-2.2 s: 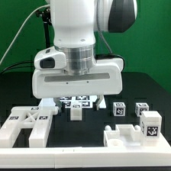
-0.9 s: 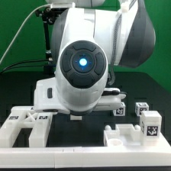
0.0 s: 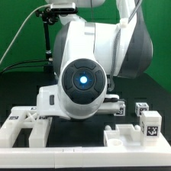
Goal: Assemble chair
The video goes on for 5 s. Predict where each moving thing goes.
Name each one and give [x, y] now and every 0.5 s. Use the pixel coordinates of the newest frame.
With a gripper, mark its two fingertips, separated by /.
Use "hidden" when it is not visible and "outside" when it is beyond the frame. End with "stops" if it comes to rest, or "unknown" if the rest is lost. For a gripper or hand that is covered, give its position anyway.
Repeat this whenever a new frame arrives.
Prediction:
white chair leg: hidden hidden [85, 90] [84, 96] [93, 100] [102, 104] [112, 106] [117, 111] [117, 120] [117, 124] [116, 127]
gripper: [72, 112]/[82, 112] [72, 112]/[82, 112] [79, 93]/[91, 93] [77, 96]/[89, 96] [106, 80]/[120, 79] [95, 92]/[109, 91] [105, 92]/[120, 91] [110, 99]/[125, 98] [110, 107]/[124, 106] [110, 112]/[124, 112] [109, 114]/[124, 113]

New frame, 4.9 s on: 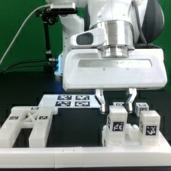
white chair leg: [117, 127] [114, 128] [113, 129] [113, 129] [113, 129] [113, 129] [112, 129] [111, 127] [115, 127] [116, 126] [116, 126]
gripper: [109, 114]/[124, 113] [102, 114]/[129, 113] [99, 114]/[132, 113] [100, 112]/[135, 110] [93, 121]/[128, 118] [99, 121]/[123, 121] [106, 121]/[120, 122] [108, 119]/[117, 123] [118, 118]/[121, 123] [115, 115]/[127, 125] [105, 116]/[132, 123]

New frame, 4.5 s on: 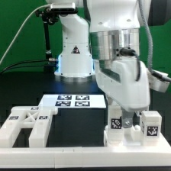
gripper: [115, 115]/[127, 125] [105, 116]/[132, 123] [106, 119]/[132, 122] [114, 119]/[125, 122] [117, 120]/[118, 125] [111, 118]/[126, 126] [106, 121]/[131, 126] [110, 125]/[128, 127] [113, 125]/[121, 128] [118, 126]/[121, 130] [103, 121]/[129, 126]

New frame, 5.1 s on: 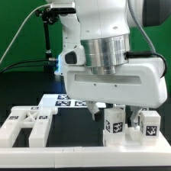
gripper: [102, 122]/[129, 126] [98, 124]/[131, 121] [107, 124]/[122, 123] [112, 121]/[122, 125] [112, 119]/[123, 127] [102, 119]/[131, 125] [99, 122]/[133, 124] [108, 122]/[122, 124] [110, 119]/[116, 124] [103, 121]/[123, 127] [98, 124]/[132, 125]

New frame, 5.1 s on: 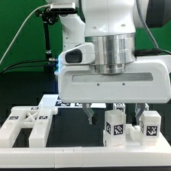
white chair leg: [115, 130] [111, 130] [108, 130] [115, 130] [116, 131] [116, 131] [116, 131] [116, 131] [114, 130] stops
white chair seat with leg: [132, 135] [130, 135] [128, 135] [133, 135] stops
gripper: [98, 124]/[132, 125] [91, 126]/[125, 122] [101, 124]/[116, 124] [105, 122]/[115, 127] [111, 121]/[113, 127] [110, 119]/[115, 131] [107, 117]/[127, 128] [100, 122]/[132, 126] [105, 124]/[123, 127] [108, 123]/[117, 127] [114, 123]/[115, 129]

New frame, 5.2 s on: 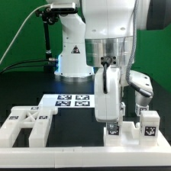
gripper: [114, 123]/[113, 129] [113, 120]/[110, 130] [110, 99]/[109, 109] [110, 100]/[109, 111] [105, 95]/[117, 102] [103, 97]/[127, 101] [94, 108]/[125, 109] [90, 112]/[122, 113] [81, 128]/[112, 129] [93, 142]/[124, 143] [95, 143]/[121, 144]

